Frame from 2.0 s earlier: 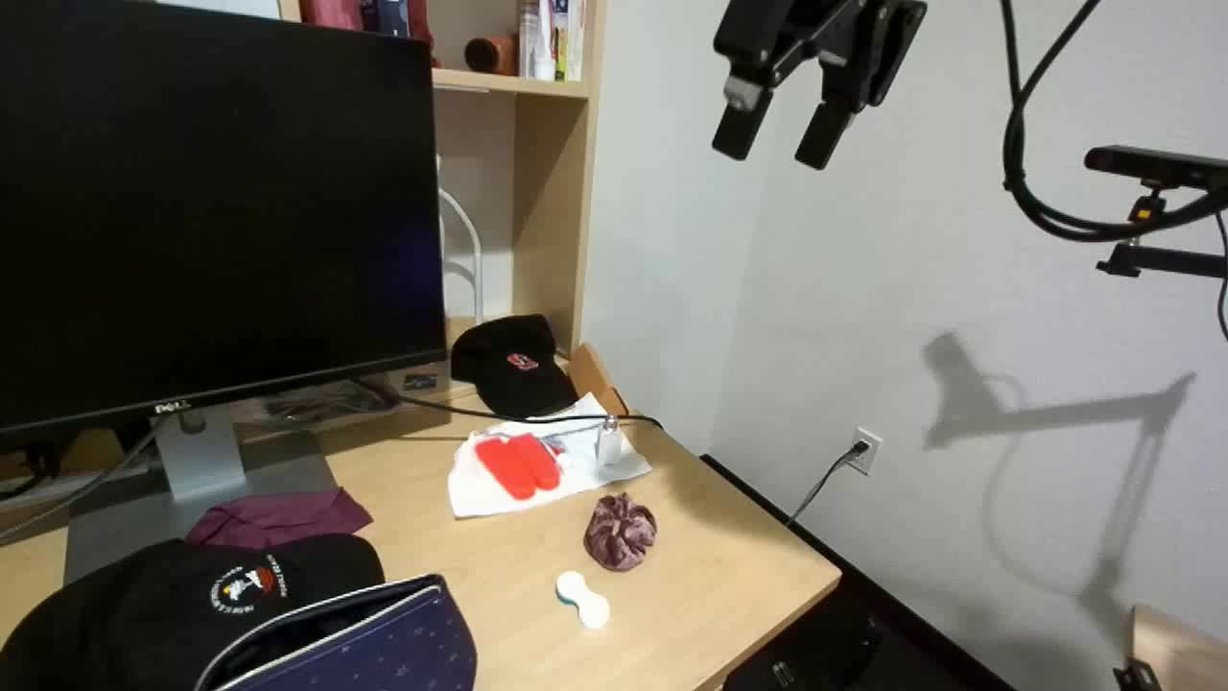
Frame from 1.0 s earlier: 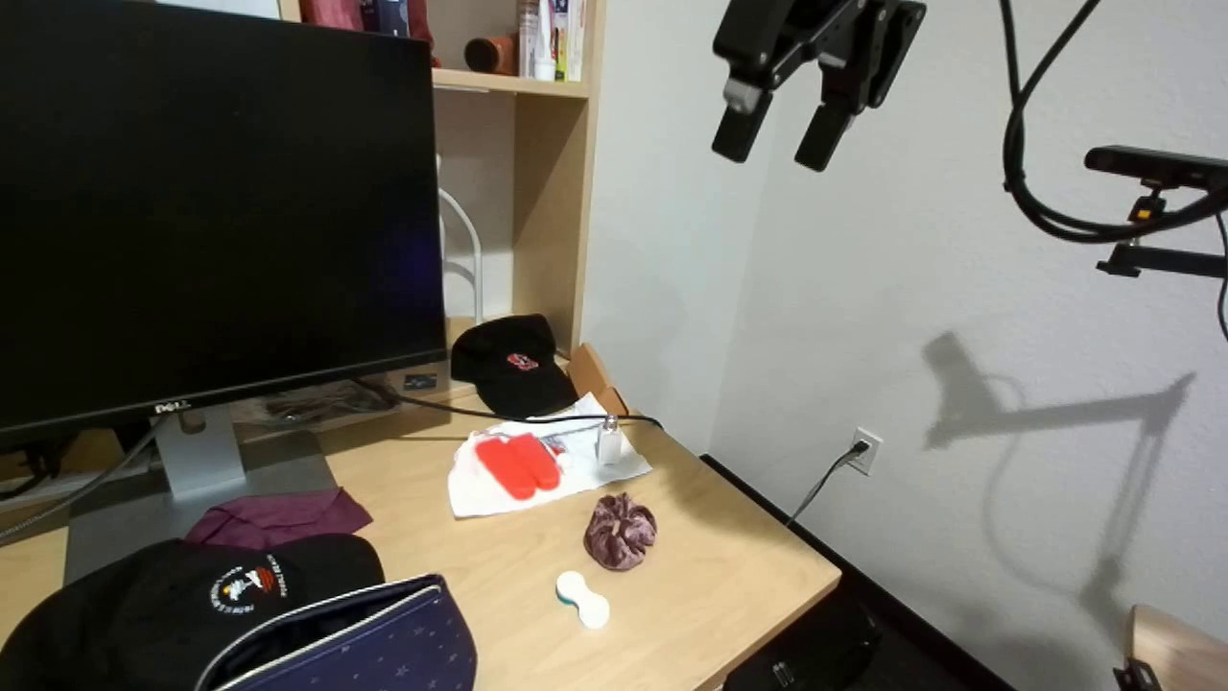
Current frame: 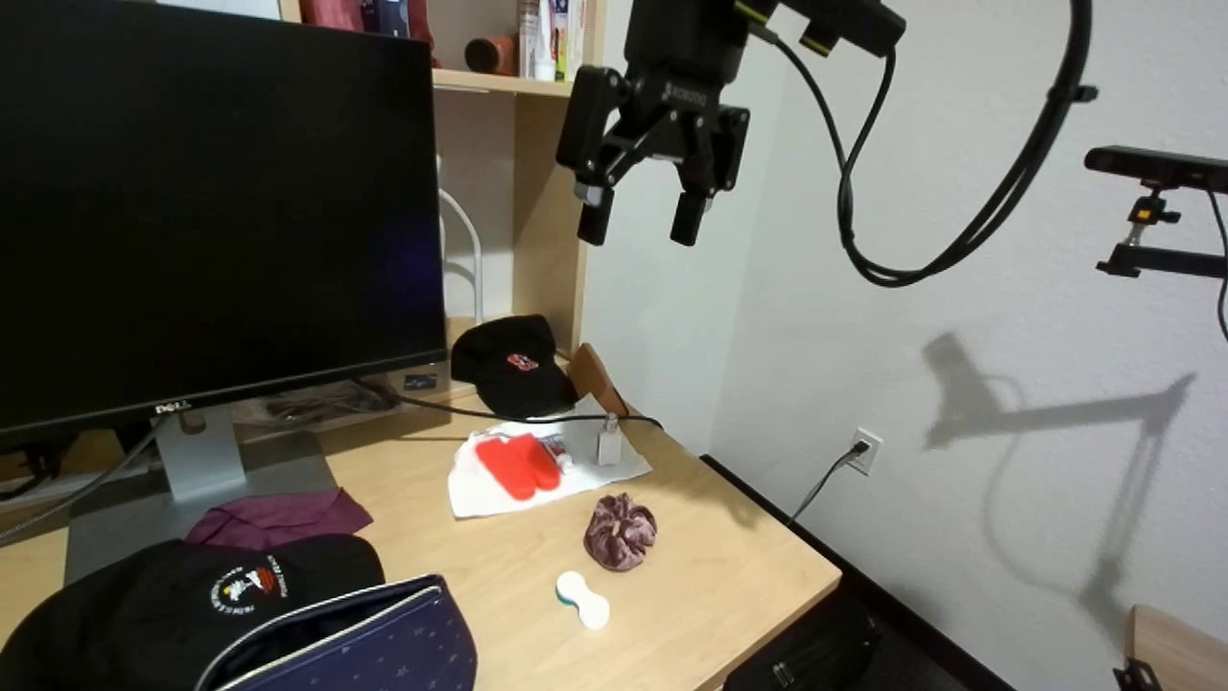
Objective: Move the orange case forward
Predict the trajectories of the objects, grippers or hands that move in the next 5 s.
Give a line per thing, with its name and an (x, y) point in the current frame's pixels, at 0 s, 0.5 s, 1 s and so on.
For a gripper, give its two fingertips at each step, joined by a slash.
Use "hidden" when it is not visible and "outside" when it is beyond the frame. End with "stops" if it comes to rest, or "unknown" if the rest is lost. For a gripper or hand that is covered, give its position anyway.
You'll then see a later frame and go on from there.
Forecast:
gripper: (680, 242)/(595, 241) (678, 269)/(596, 273) (632, 369)/(566, 385) (595, 418)/(539, 438) (586, 428)/(531, 450) (558, 461)/(505, 487) (548, 498)/(501, 530) (539, 497)/(494, 532) (535, 498)/(490, 534) (530, 480)/(484, 515) (537, 454)/(490, 486)

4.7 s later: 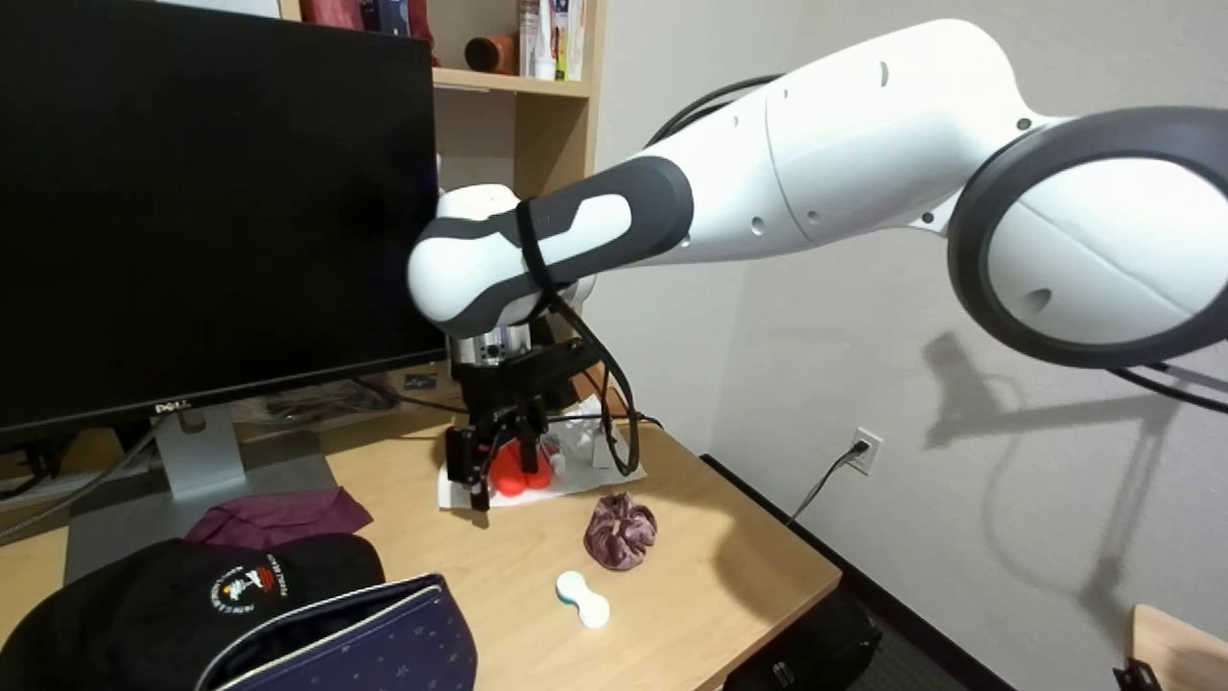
gripper: (531, 473)/(485, 507) (539, 448)/(492, 479) (550, 464)/(503, 495) (543, 460)/(496, 490) (516, 451)/(469, 482) (516, 452)/(469, 482) (520, 467)/(473, 498) (514, 465)/(467, 495) (507, 461)/(459, 492) (513, 464)/(464, 495) (523, 480)/(479, 509)

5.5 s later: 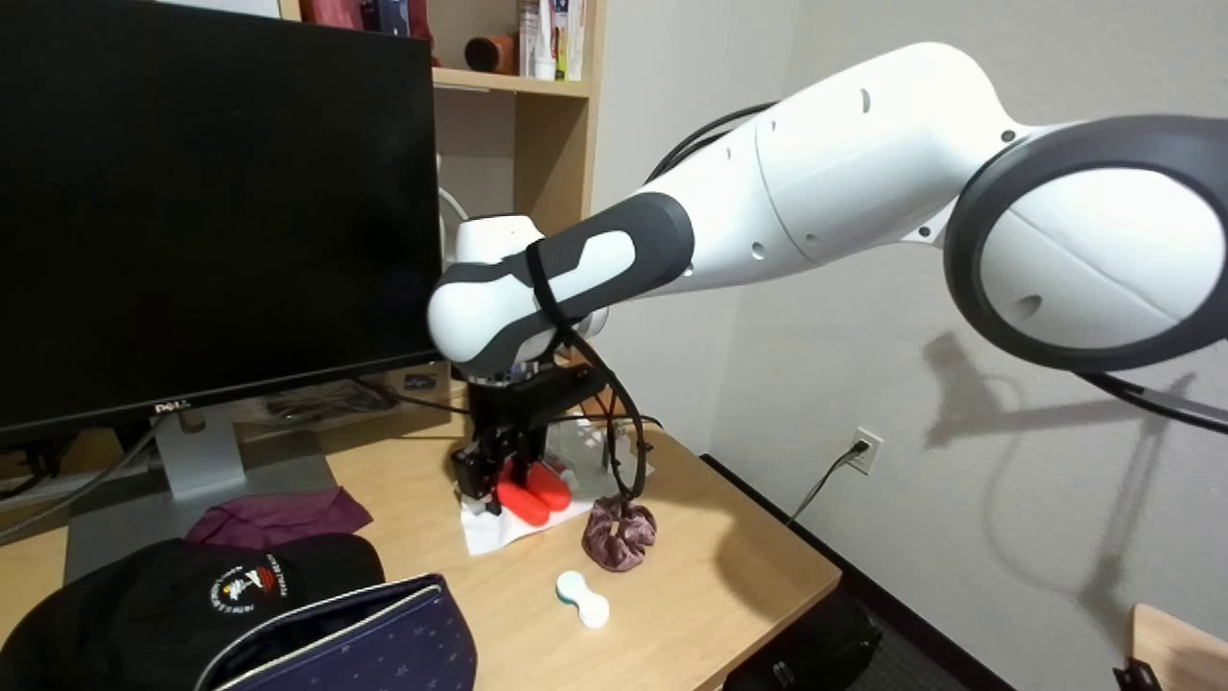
long orange case: (512, 495) (518, 491) (522, 489) (524, 495) (526, 497) (525, 497) (512, 499) (531, 535) (556, 528) (591, 517) (635, 526)
white contact lens case: (581, 599) (581, 599) (581, 599) (581, 599) (581, 599) (581, 599) (581, 599) (585, 605) (589, 619) stops
gripper: (519, 497)/(496, 513) (516, 499)/(498, 511) (526, 492)/(485, 520) (529, 498)/(504, 515) (534, 503)/(515, 516) (531, 500)/(519, 508) (519, 501)/(507, 510) (538, 546)/(526, 557) (563, 529)/(552, 540) (609, 516)/(598, 526) (659, 518)/(647, 524)

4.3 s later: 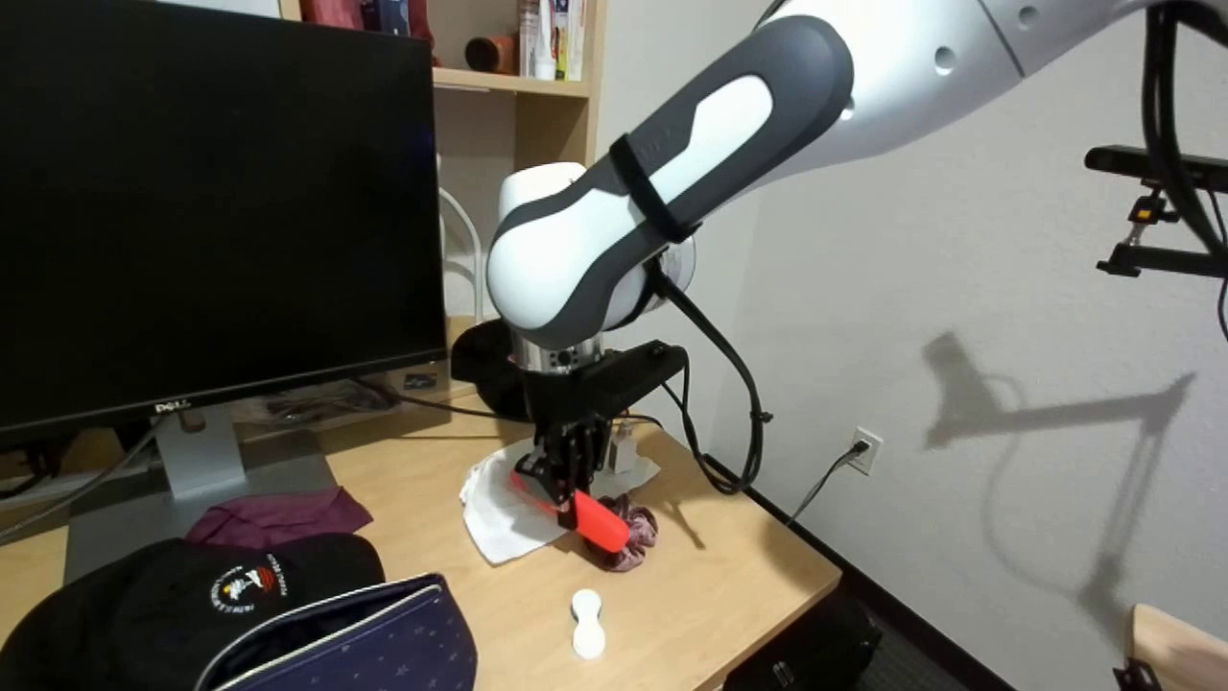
long orange case: (570, 513) (615, 522) (659, 531) (695, 541) (712, 550) (711, 552) (712, 552) (713, 554) (713, 552) (723, 545) (724, 543)
gripper: (583, 515)/(571, 525) (639, 518)/(628, 525) (676, 526)/(664, 531) (701, 546)/(690, 551) (716, 551)/(705, 556) (733, 540)/(705, 551) (742, 527)/(696, 546) (731, 540)/(701, 553) (720, 550)/(709, 554) (737, 540)/(721, 547) (747, 527)/(712, 543)

